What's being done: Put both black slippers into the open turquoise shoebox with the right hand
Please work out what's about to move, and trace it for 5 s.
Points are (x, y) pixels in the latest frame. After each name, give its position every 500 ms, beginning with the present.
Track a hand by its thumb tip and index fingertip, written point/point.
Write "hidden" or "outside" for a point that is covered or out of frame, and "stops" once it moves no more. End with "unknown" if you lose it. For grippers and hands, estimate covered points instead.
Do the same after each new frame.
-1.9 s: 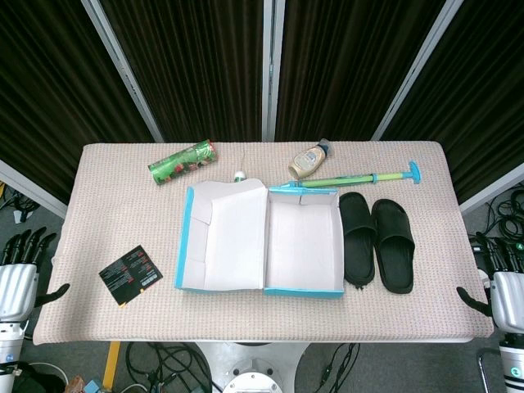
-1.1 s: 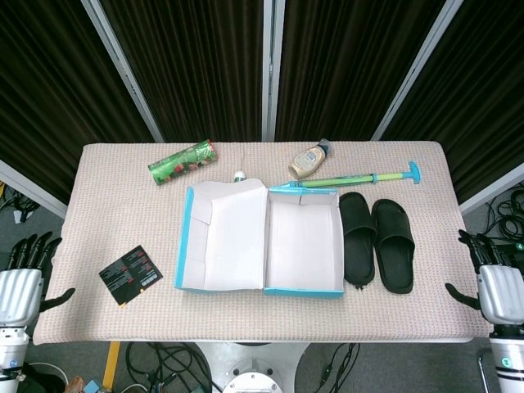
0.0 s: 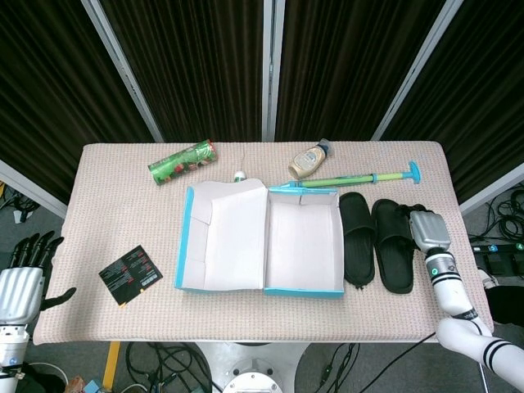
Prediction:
black slipper: (394, 246) (410, 243) (410, 235) (360, 219) (313, 221) (286, 217) (281, 232) (279, 238) stops
left robot hand: (76, 288)/(64, 237) (76, 288)/(64, 237) (77, 287)/(65, 236) (73, 290)/(60, 238) (70, 292)/(57, 242) stops
right robot hand: (399, 246)/(397, 209) (416, 241)/(409, 214) (421, 232)/(410, 207) (372, 215)/(360, 192) (322, 221)/(309, 196) (301, 225)/(298, 210) (293, 234)/(293, 217) (292, 241)/(297, 218) (297, 244)/(295, 189) (302, 242)/(267, 200) (288, 235)/(255, 199)

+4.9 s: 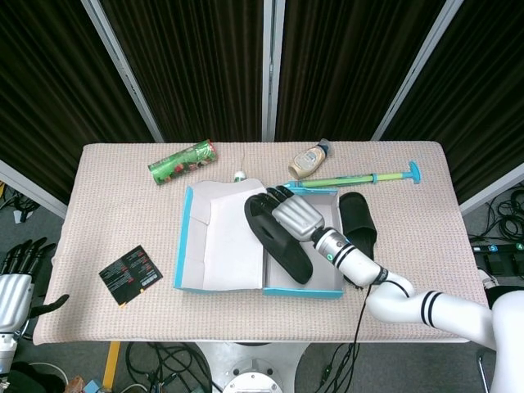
black slipper: (278, 238) (280, 236) (282, 239) (284, 234) (280, 234) (272, 242) (274, 243) (285, 251) (285, 254) (280, 251) (280, 251)
open turquoise shoebox: (260, 239) (260, 239) (254, 243) stops
right robot hand: (287, 235)/(252, 199) (291, 234)/(266, 200) (293, 238)/(281, 205) (296, 234)/(288, 198) (292, 235)/(284, 199) (284, 243)/(277, 206) (285, 243)/(274, 198) (293, 242)/(282, 187) (289, 241)/(285, 185) (284, 235)/(283, 177) (288, 242)/(273, 206)

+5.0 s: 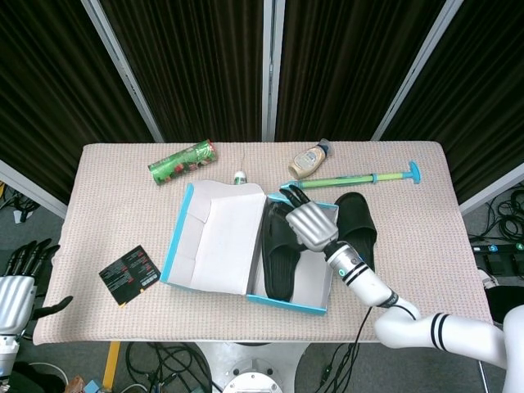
black slipper: (280, 251) (280, 251) (280, 251) (273, 247) stops
black slipper: (356, 238) (356, 238) (356, 238) (356, 238) (356, 238) (356, 238) (356, 238) (356, 238) (357, 239) (357, 241) (330, 243)
right robot hand: (288, 242)/(273, 206) (279, 248)/(262, 225) (277, 251)/(262, 232) (278, 245)/(268, 225) (273, 246)/(264, 228) (304, 239)/(288, 198) (350, 234)/(341, 196) (364, 232)/(352, 191) (366, 230)/(357, 194) (371, 231)/(363, 198) (346, 234)/(338, 200)

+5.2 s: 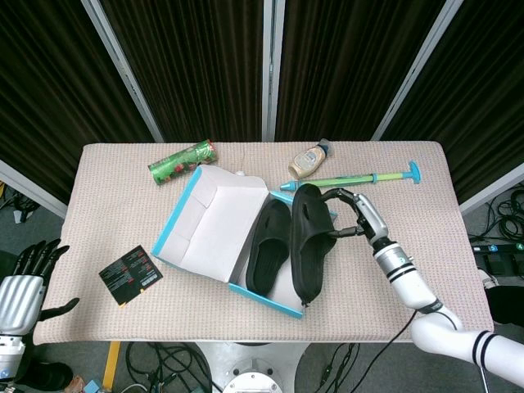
black slipper: (311, 243) (289, 245) (292, 236) (293, 245) (291, 245) (292, 245) (295, 248) (307, 256) (310, 256) stops
open turquoise shoebox: (246, 239) (246, 238) (248, 234) (252, 237) stops
right robot hand: (327, 234)/(319, 200) (306, 241)/(303, 207) (312, 236)/(307, 202) (311, 246)/(309, 204) (310, 246)/(310, 197) (305, 237)/(283, 199) (301, 239)/(282, 205) (316, 250)/(313, 204) (318, 251)/(309, 211) (322, 242)/(312, 210) (363, 238)/(364, 205)

